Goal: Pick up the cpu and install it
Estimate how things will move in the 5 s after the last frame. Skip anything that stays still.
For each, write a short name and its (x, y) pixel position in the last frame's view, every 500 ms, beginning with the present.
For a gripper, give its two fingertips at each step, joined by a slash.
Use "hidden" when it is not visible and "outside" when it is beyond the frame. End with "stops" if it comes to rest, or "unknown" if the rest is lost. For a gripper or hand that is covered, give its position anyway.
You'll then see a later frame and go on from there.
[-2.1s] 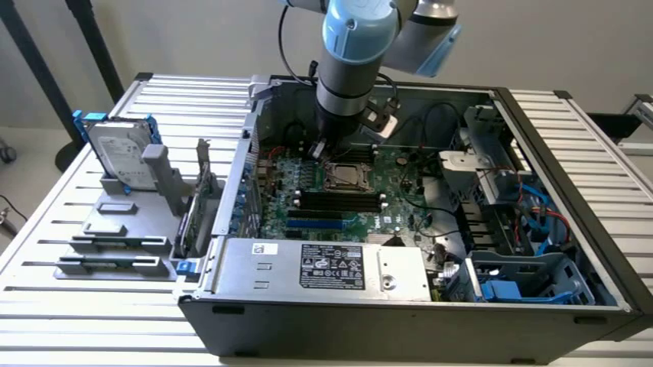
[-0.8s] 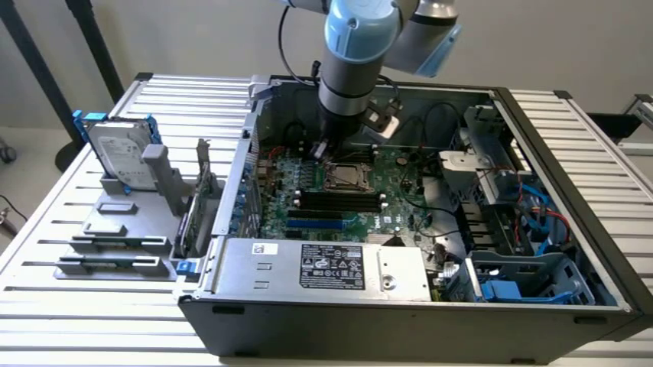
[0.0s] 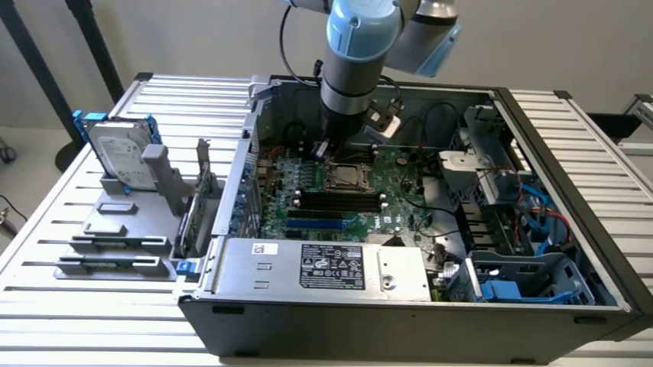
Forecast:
gripper: (332, 157)/(332, 157) (333, 157)/(333, 157) (334, 158)/(334, 158) (334, 158)/(335, 158) (335, 159)/(336, 158) (337, 159)/(337, 159) (339, 159)/(340, 159) (342, 160)/(342, 160) (344, 160)/(344, 160) (347, 161)/(347, 160) (350, 161)/(350, 161)

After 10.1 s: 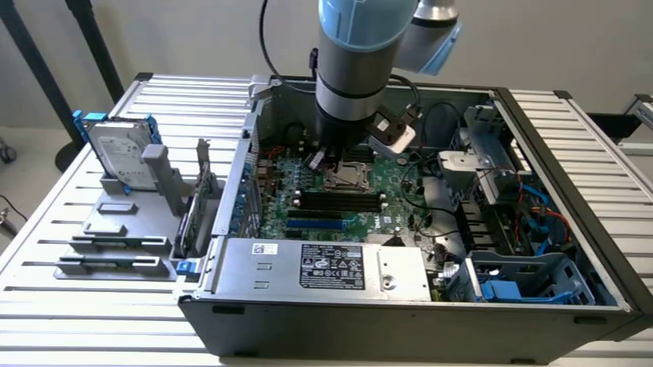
gripper: (334, 168)/(335, 168) (330, 169)/(330, 169) (329, 172)/(329, 172) (328, 176)/(328, 176) (326, 179)/(326, 178) (323, 180)/(323, 180) (322, 182)/(322, 182) stops

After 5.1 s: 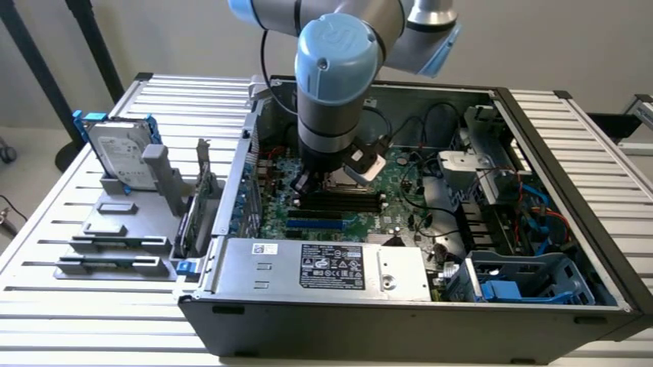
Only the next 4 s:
gripper: (320, 185)/(320, 185) (320, 185)/(320, 185) (320, 186)/(320, 186) (320, 187)/(320, 187) (320, 182)/(320, 182) (320, 173)/(320, 173) (320, 167)/(320, 167) (319, 163)/(319, 163) (318, 161)/(318, 161)

